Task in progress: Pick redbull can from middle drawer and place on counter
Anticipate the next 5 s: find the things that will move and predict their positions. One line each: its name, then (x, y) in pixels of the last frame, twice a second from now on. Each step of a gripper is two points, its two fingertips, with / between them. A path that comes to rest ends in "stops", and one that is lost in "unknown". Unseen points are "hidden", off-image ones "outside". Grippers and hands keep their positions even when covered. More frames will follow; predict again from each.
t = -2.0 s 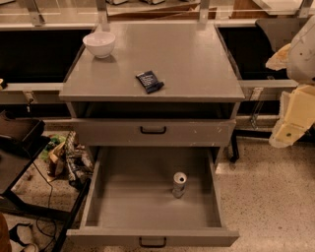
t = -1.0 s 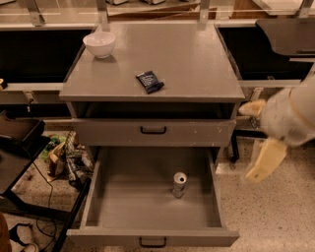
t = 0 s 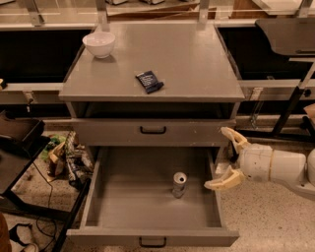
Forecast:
silver and blue Red Bull can: (180, 185) (180, 185) (180, 185) (180, 185) (180, 185) (180, 185) (180, 185) (180, 185) (180, 185) (180, 185) (186, 182)
robot gripper with yellow fingers: (205, 185)/(222, 129) (201, 184)/(218, 129) (185, 182)/(203, 131) (171, 182)/(189, 136) (170, 187)/(187, 142) (167, 190)/(181, 146) (166, 197)/(176, 153) (169, 200)/(178, 158) (174, 201)/(182, 160) (170, 193)/(174, 169) (176, 185)/(178, 170)

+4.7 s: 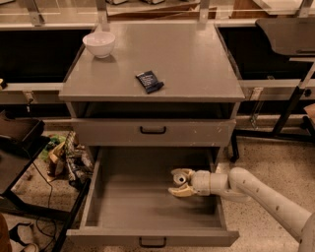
silver and blue Red Bull can: (180, 185) (190, 181) (200, 177) (212, 163) (229, 127) (237, 88) (224, 54) (214, 34) (210, 28) (203, 21) (196, 14)
robot gripper with yellow fingers: (169, 190)/(172, 172) (179, 183)/(181, 169) (189, 176)/(190, 165) (202, 159)/(201, 150) (219, 122)/(217, 112) (227, 79)/(224, 69) (216, 43)/(214, 34) (207, 21)/(207, 14) (202, 15)/(202, 9) (194, 8)/(195, 5) (186, 2)/(188, 0)

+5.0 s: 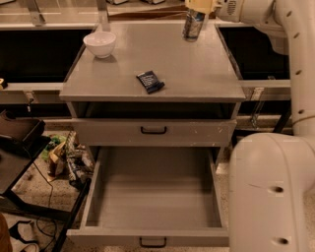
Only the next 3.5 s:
silver and blue Red Bull can: (196, 14) (191, 22) (186, 30) (182, 38) (179, 42) stops
robot gripper with yellow fingers: (186, 2)/(188, 0) (181, 9)/(183, 5) (177, 18)/(179, 13) (172, 28)/(175, 22) (167, 34)/(170, 27) (167, 34)/(170, 27) (165, 37)/(173, 27) (161, 43)/(179, 25)

